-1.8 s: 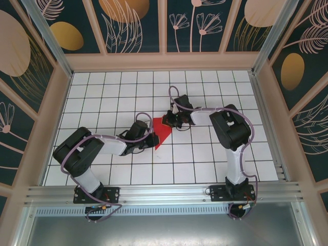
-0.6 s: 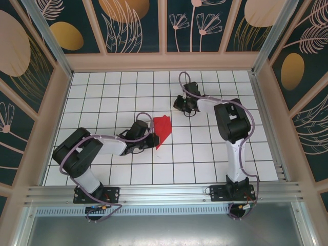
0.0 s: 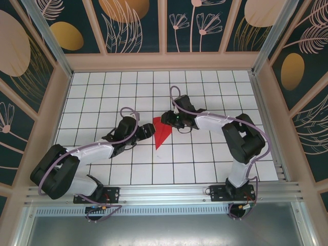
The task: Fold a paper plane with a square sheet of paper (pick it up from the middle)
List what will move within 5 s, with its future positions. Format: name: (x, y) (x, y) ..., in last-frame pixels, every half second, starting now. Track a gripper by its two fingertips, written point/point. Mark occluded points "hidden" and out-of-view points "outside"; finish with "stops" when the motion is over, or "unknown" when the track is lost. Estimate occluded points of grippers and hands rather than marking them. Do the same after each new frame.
red folded paper: (161, 130) (161, 130) (162, 130) (162, 130) (161, 129) (160, 122) (158, 112) (157, 111) (153, 110) (141, 113) (141, 123)
robot's left gripper: (144, 131)/(153, 128) (148, 135)/(155, 132) (151, 135)/(156, 133) (154, 135)/(158, 133) (155, 134)/(158, 133) (147, 130)/(156, 126) (154, 126)/(159, 122) (155, 120)/(157, 119) (154, 121)/(154, 121) (134, 117)/(135, 117) (137, 129)/(140, 129)
robot's right gripper: (162, 120)/(169, 122) (162, 124)/(167, 126) (159, 124)/(165, 126) (160, 124)/(165, 126) (158, 124)/(161, 125) (160, 116)/(160, 116) (158, 108)/(158, 108) (157, 107)/(157, 107) (158, 108)/(161, 111) (176, 106)/(188, 111) (184, 107)/(196, 114)

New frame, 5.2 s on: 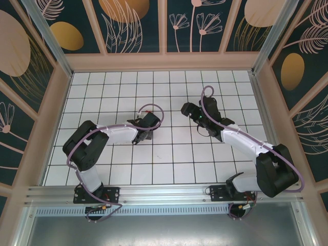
red folded paper: (146, 125) (145, 126) (145, 127) (146, 128) (161, 128) stops
robot's left gripper: (139, 131)/(144, 132) (138, 125)/(152, 124) (112, 128)/(127, 121) (113, 128)/(127, 120) (116, 128)/(129, 120) (117, 127)/(130, 119) (118, 127)/(131, 120) (123, 129)/(135, 122) (131, 130)/(142, 123) (141, 133)/(150, 127) (148, 138)/(155, 132)
robot's right gripper: (185, 108)/(197, 115) (179, 111)/(190, 116) (141, 124)/(145, 124) (142, 134)/(146, 134) (161, 137)/(165, 135) (159, 118)/(165, 118) (154, 123)/(160, 123) (160, 117)/(164, 117) (163, 127)/(167, 127) (166, 130)/(170, 130) (169, 130)/(169, 130)

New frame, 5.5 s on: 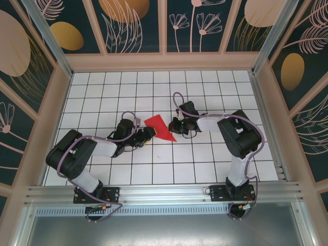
robot's left gripper: (151, 138)/(156, 133) (151, 136)/(158, 130) (151, 135)/(157, 131) (151, 135)/(157, 131) (152, 135)/(159, 130) (156, 130)/(158, 129) (156, 130)/(157, 130) (157, 127)/(157, 127) (157, 127)/(157, 126) (157, 127)/(158, 126) (143, 120)/(152, 113)
robot's right gripper: (169, 130)/(169, 130) (169, 130)/(169, 130) (165, 125)/(167, 125) (166, 129)/(169, 129) (168, 129)/(170, 130) (168, 129)/(171, 130) (165, 131)/(170, 128) (159, 137)/(164, 133) (161, 135)/(164, 132) (162, 132)/(162, 131) (161, 132)/(161, 132)

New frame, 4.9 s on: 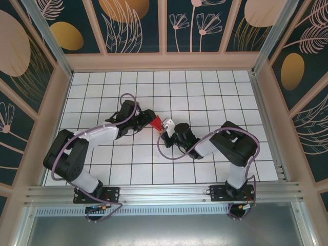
robot's left gripper: (147, 123)/(155, 117) (140, 124)/(149, 118) (144, 123)/(151, 119) (148, 125)/(153, 122) (152, 123)/(156, 121) (156, 125)/(160, 124) stops

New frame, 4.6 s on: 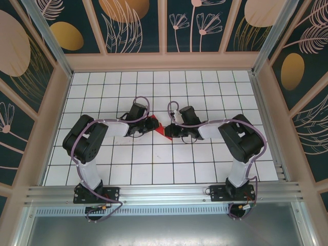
red folded paper: (159, 127) (159, 127) (160, 126) (160, 126) (161, 124) (161, 121) (162, 119) (162, 122) (163, 124) stops
robot's left gripper: (154, 127)/(158, 125) (154, 126)/(158, 124) (156, 123)/(161, 122) (160, 127)/(163, 126) (160, 129)/(163, 127) (160, 128)/(162, 127) (155, 128)/(158, 127) (158, 122)/(161, 121) (161, 124)/(164, 123) stops
robot's right gripper: (164, 133)/(165, 133) (165, 133)/(166, 133) (166, 133)/(166, 133) (166, 132)/(166, 132) (166, 132)/(166, 132) (169, 126)/(170, 127) (167, 128)/(167, 129) (167, 130)/(167, 131) (168, 132)/(169, 132) (168, 132)/(169, 133) (166, 128)/(169, 129)

